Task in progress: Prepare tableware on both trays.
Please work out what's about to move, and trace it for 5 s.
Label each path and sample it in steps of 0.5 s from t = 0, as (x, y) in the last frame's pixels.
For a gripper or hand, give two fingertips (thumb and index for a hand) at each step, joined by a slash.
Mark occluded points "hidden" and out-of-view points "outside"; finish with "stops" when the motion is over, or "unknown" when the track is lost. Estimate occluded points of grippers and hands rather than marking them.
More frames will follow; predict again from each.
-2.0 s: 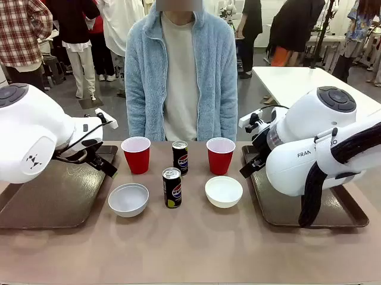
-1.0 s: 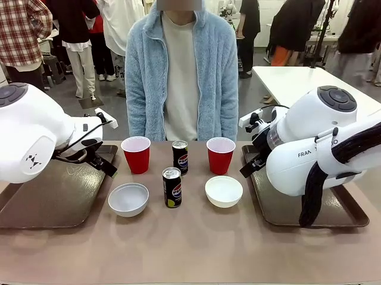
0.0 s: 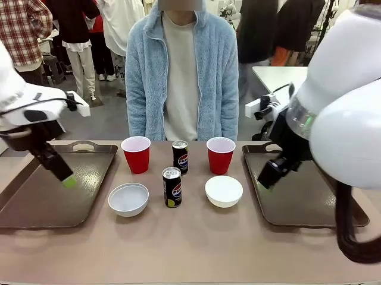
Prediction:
red plastic cup: (136, 155) (136, 155) (136, 155) (136, 155) (136, 155) (136, 155) (136, 155) (140, 145) (149, 119) (173, 67) (138, 101)
hand on the left: outside outside outside outside outside outside (146, 134)/(118, 159) (151, 137)/(129, 155) (160, 115)/(141, 131) (174, 68)/(177, 82) (143, 97)/(138, 115)
robot's left gripper: (75, 183)/(57, 165) (74, 184)/(56, 167) (43, 147)/(35, 153) outside outside stops
robot's right gripper: (286, 167)/(260, 185) (290, 166)/(264, 182) (322, 139)/(310, 127) (365, 170)/(364, 148) outside outside outside (380, 173)/(370, 152) (330, 167)/(297, 161) (283, 169)/(252, 165) (280, 167)/(250, 164)

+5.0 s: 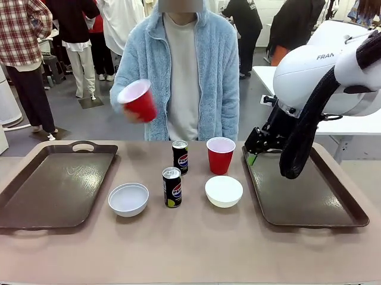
red plastic cup: (138, 101) (86, 130) (54, 148) stops
red plastic cup: (220, 156) (220, 156) (220, 156) (220, 156) (220, 156) (220, 156) (220, 156) (220, 156) (219, 156) (234, 144) (297, 147)
white bowl: (224, 191) (224, 191) (224, 191) (225, 191) (224, 189) (221, 185) (235, 167) (290, 154) (313, 164) (308, 176) (336, 210)
hand on the left: (143, 97)/(138, 115) (97, 130)/(84, 134) (87, 146)/(73, 146) (115, 142)/(105, 146) outside outside outside outside outside outside outside
hand on the right: outside outside outside outside outside outside (208, 129)/(211, 133) (211, 121)/(215, 124) (212, 146)/(231, 157) (225, 135)/(245, 147) (279, 142)/(306, 140)
robot's right gripper: (280, 167)/(250, 164) (259, 172)/(231, 171) (247, 188)/(236, 187) (240, 188)/(240, 188) (243, 190)/(242, 190) (240, 187)/(240, 187) (246, 163)/(245, 163) (311, 151)/(310, 151) (334, 163)/(333, 162) (328, 176)/(327, 176) (362, 207)/(361, 207)

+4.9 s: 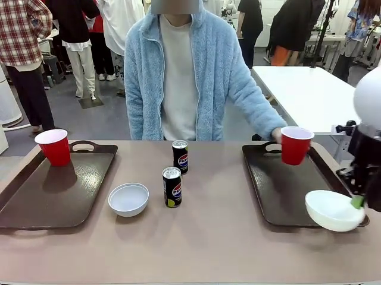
red plastic cup: (296, 145) (302, 152) stops
black Pepsi can: (172, 188) (172, 188) (172, 188) (172, 188) (172, 188) (172, 188) (172, 188) (172, 188) (172, 188) (172, 188) (173, 145)
white bowl: (335, 210) (340, 212) (312, 186) (301, 176) (302, 178) (309, 184) (311, 186) stops
hand on the left: outside outside outside outside outside outside outside (141, 139)/(135, 143) (150, 132)/(145, 138) (182, 170)/(159, 186) (177, 132)/(167, 147)
hand on the right: (279, 142)/(305, 141) (281, 141)/(310, 135) outside outside outside outside outside outside outside outside outside
robot's left gripper: outside outside outside outside outside outside outside outside outside outside (4, 128)/outside
robot's right gripper: (351, 202)/(351, 202) (368, 208)/(367, 208) (336, 190)/(335, 190) (317, 177)/(317, 177) (325, 182)/(317, 180) (337, 181)/(318, 179) (351, 164)/(316, 161) (355, 161)/(317, 159) (354, 163)/(316, 160) (354, 163)/(316, 160) (353, 165)/(316, 156)

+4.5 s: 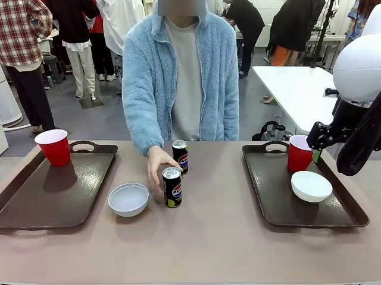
black Pepsi can: (172, 188) (173, 145) (174, 103) (175, 62) (174, 58) (125, 104) (73, 148) (53, 164) stops
hand on the left: (182, 170)/(159, 186) (177, 132)/(167, 147) (173, 95)/(175, 109) (168, 58)/(183, 68) (165, 55)/(182, 62) (128, 99)/(123, 113) (79, 145)/(64, 147) (78, 155)/(61, 151) (143, 119)/(139, 123) outside outside
robot's left gripper: outside (4, 128)/outside (31, 125)/(2, 130) (66, 144)/(36, 143) (95, 158)/(66, 154) (105, 168)/(80, 162) (13, 199)/outside (24, 192)/(6, 182) (79, 177)/(54, 172) (111, 185)/(85, 181) (112, 186)/(87, 181)
robot's right gripper: (354, 163)/(316, 160) (353, 165)/(316, 156) outside outside outside stops

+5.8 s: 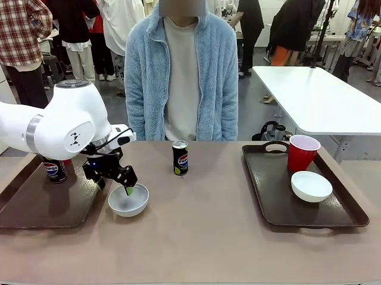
black Pepsi can: (180, 158) (180, 158) (180, 158) (180, 158) (180, 153) (181, 114) (206, 97) (259, 143) (269, 156) stops
light grey bowl: (129, 199) (129, 199) (129, 199) (130, 194) (118, 182) (74, 167) (49, 171) (57, 181) (65, 188) stops
hand on the right: outside outside (210, 125)/(212, 132) (183, 145)/(189, 158) (173, 149)/(178, 156) (177, 110)/(177, 117) (200, 93)/(202, 102) (249, 140)/(267, 144) (252, 144)/(273, 140) outside outside
robot's left gripper: (129, 193)/(104, 188) (128, 195)/(110, 192) (125, 197)/(113, 194) (119, 194)/(118, 194) (105, 179)/(104, 179) (62, 169)/(61, 169) (29, 171)/(27, 171) (43, 181)/(42, 181) (61, 190)/(42, 190) (61, 189)/(39, 189) (51, 181)/(23, 182)

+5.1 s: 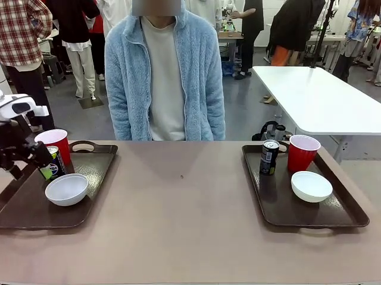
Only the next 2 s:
robot's left gripper: (50, 178)/(20, 179) (49, 164)/(19, 165) (49, 166)/(19, 167) (27, 130)/(12, 150) outside

